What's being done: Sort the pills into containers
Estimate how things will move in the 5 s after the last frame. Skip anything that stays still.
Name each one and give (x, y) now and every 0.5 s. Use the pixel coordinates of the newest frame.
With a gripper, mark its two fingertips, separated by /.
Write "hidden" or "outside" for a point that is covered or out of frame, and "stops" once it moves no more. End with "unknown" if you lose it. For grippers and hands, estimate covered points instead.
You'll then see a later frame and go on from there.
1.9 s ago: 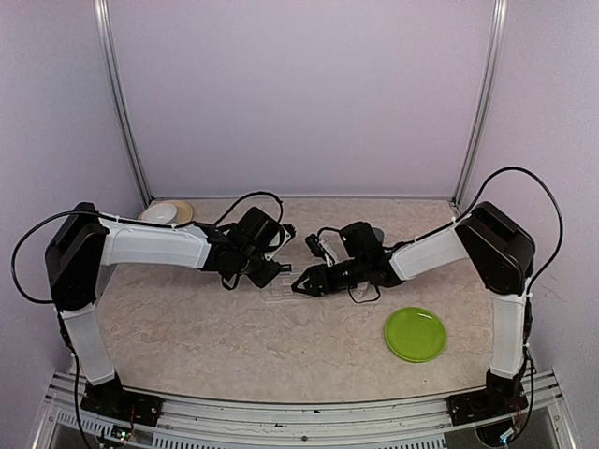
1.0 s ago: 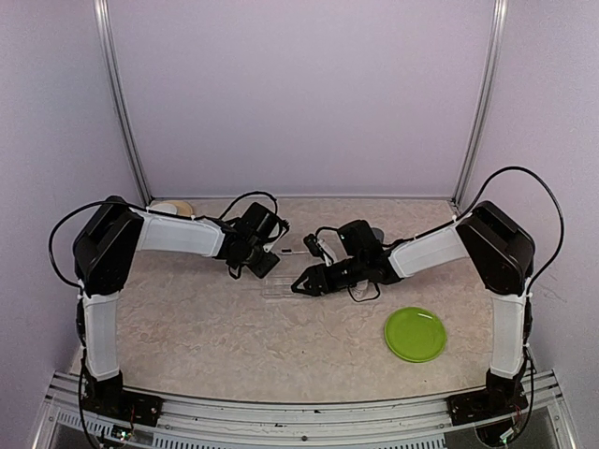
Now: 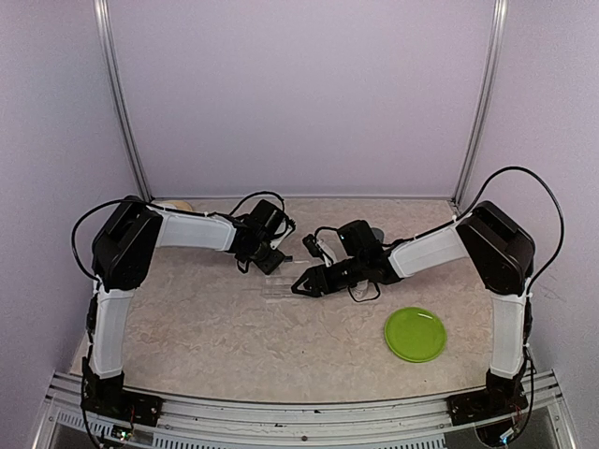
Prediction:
pill bottle with orange label: hidden hidden hidden hidden (372, 250) (370, 249) (368, 248) (366, 246) (364, 236) (337, 244) (329, 297)
gray bottle cap: (373, 236) (373, 236) hidden hidden (373, 236) (372, 235) (370, 234) (367, 232) (367, 222) (341, 229) (330, 282)
robot's left gripper: (259, 248)/(275, 264) (260, 244)/(276, 260) (261, 229)/(279, 246) (265, 216)/(290, 238) (289, 210)/(321, 236) (308, 201)/(341, 221) (269, 224)/(305, 238) (242, 237)/(281, 249) (216, 234)/(258, 241) (209, 245)/(251, 251) (211, 246)/(253, 254)
robot's right gripper: (293, 291)/(305, 288) (292, 288)/(306, 285) (288, 274)/(303, 271) (322, 265)/(347, 256) (370, 251)/(401, 246) (370, 255)/(400, 252) (356, 247)/(381, 243) (360, 246)/(376, 243) (358, 238)/(374, 234) (331, 246)/(347, 236) (322, 308)/(336, 293)

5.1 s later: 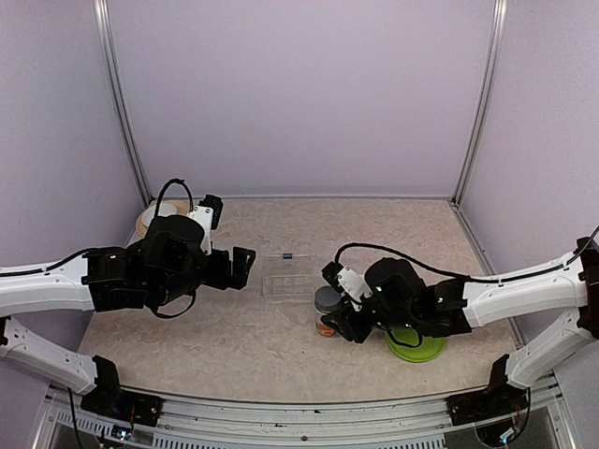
pill bottle with orange label: (327, 313) (320, 328) (318, 334) (318, 335) (318, 335) (318, 335) (318, 335) (318, 335) (318, 335) (318, 334) (319, 328)
gray bottle cap: (328, 298) (320, 314) (318, 322) (318, 324) (318, 324) (318, 324) (318, 324) (318, 324) (318, 324) (318, 323) (318, 315)
robot's left gripper: (212, 247)/(254, 255) (210, 244)/(252, 253) (214, 238)/(257, 246) (216, 241)/(259, 250) (214, 236)/(256, 250) (204, 232)/(244, 241) (235, 229)/(272, 244) (276, 229)/(307, 251) (307, 271)/(326, 304) (314, 301)/(325, 333) (317, 312)/(323, 330)
robot's right gripper: (323, 320)/(337, 305) (318, 338)/(331, 322) (313, 345)/(329, 326) (301, 347)/(329, 316) (304, 336)/(335, 308) (312, 344)/(343, 314) (330, 319)/(365, 294) (347, 309)/(383, 286) (367, 295)/(405, 280) (366, 299)/(405, 283) (368, 302)/(405, 287)

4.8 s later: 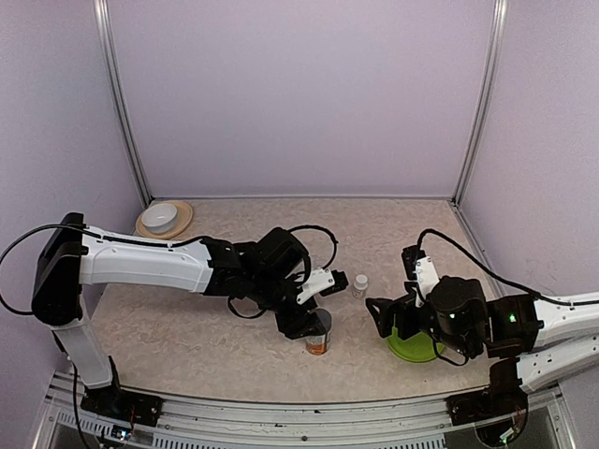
pill bottle with orange label: (318, 333) (320, 317) (324, 300) (329, 292) (332, 286) (331, 284) (330, 281) (336, 268) (340, 262) (325, 264) (317, 264)
gray bottle cap: (318, 321) (318, 303) (319, 284) (320, 275) (319, 269) (318, 268) (317, 266) (323, 254) (327, 247) (312, 248) (303, 247)
robot's left gripper: (315, 309)/(323, 333) (317, 310)/(323, 329) (316, 276)/(322, 296) (320, 263)/(323, 284) (318, 260)/(319, 282) (316, 259)/(316, 281) (314, 258)/(316, 279) (316, 247)/(325, 257) (310, 240)/(329, 251) (306, 214)/(326, 235) (322, 226)/(336, 255)
robot's right gripper: (368, 301)/(406, 285) (361, 310)/(396, 290) (345, 315)/(367, 284) (333, 319)/(338, 281) (320, 320)/(315, 285) (323, 310)/(318, 285) (321, 307)/(317, 285) (320, 287)/(326, 267) (324, 280)/(334, 260) (308, 289)/(313, 266) (299, 285)/(306, 265)

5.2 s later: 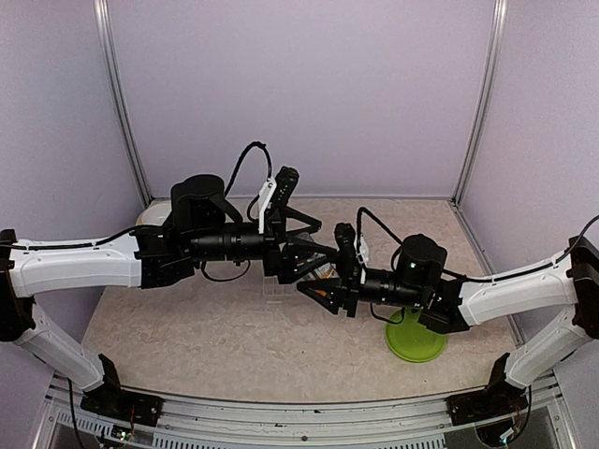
pill bottle with orange label: (317, 263) (327, 253) (331, 254) (317, 267) (320, 264) (323, 260) (325, 258) (327, 260) (330, 262) (333, 265) (335, 266)
gray bottle cap: (303, 246) (314, 236) (318, 236) (304, 250) (306, 246) (311, 243) (313, 241) (314, 243) (313, 244) (296, 228) (266, 213)
robot's left gripper: (321, 227)/(335, 255) (317, 228)/(332, 255) (307, 223)/(321, 249) (314, 224)/(327, 249) (320, 231)/(329, 251) (317, 231)/(326, 250) (315, 234)/(323, 247) (314, 236)/(323, 246) (311, 239)/(324, 246) (296, 228)/(312, 229) (262, 211)/(281, 210)
robot's right gripper: (299, 283)/(307, 264) (312, 273)/(321, 255) (326, 258)/(336, 240) (302, 290)/(307, 270) (301, 285)/(307, 265) (310, 279)/(317, 260) (311, 281)/(319, 261) (312, 281)/(321, 261) (313, 283)/(322, 262) (317, 281)/(327, 260) (320, 282)/(330, 261)

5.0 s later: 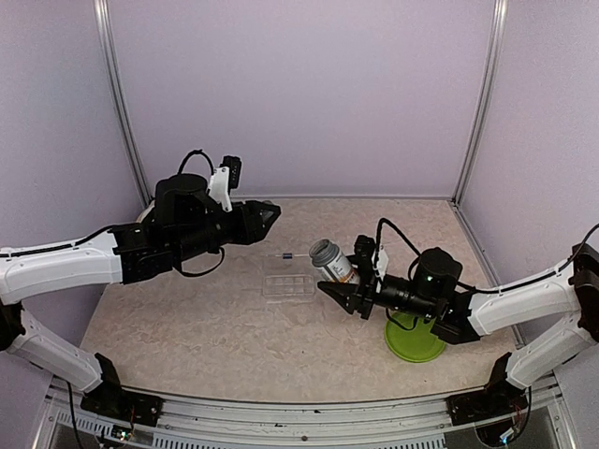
gray bottle cap: (266, 212) (233, 231) hidden hidden hidden (219, 276) stops
robot's left gripper: (259, 211)/(278, 211) (223, 228)/(243, 227) (211, 243)/(231, 242) (208, 253)/(227, 253) (210, 263)/(228, 263) (210, 269)/(228, 268) (210, 272)/(228, 271) (210, 273)/(228, 272) (209, 273)/(229, 272) (205, 270)/(230, 268) (227, 250)/(257, 252)

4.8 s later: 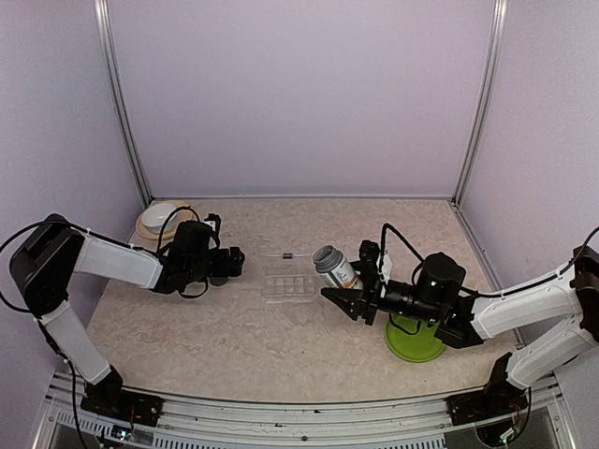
pill bottle with orange label: (338, 271) (337, 275) (336, 277) (334, 280) (332, 281) (329, 287) (330, 285) (331, 285) (331, 287) (328, 288) (326, 287)
robot's left gripper: (214, 257)/(243, 257) (240, 253)/(270, 258) (241, 261)/(270, 267) (241, 259)/(268, 265) (237, 260)/(263, 266) (229, 258)/(255, 264) (221, 244)/(253, 249) (225, 250)/(258, 255) (226, 257)/(259, 262) stops
robot's right gripper: (323, 289)/(333, 269) (322, 293)/(332, 274) (322, 296)/(331, 276) (321, 297)/(330, 277) (320, 298)/(330, 279) (318, 304)/(328, 286) (320, 299)/(331, 284) (321, 298)/(332, 283) (323, 304)/(333, 289) (320, 305)/(330, 290) (318, 302)/(328, 288)

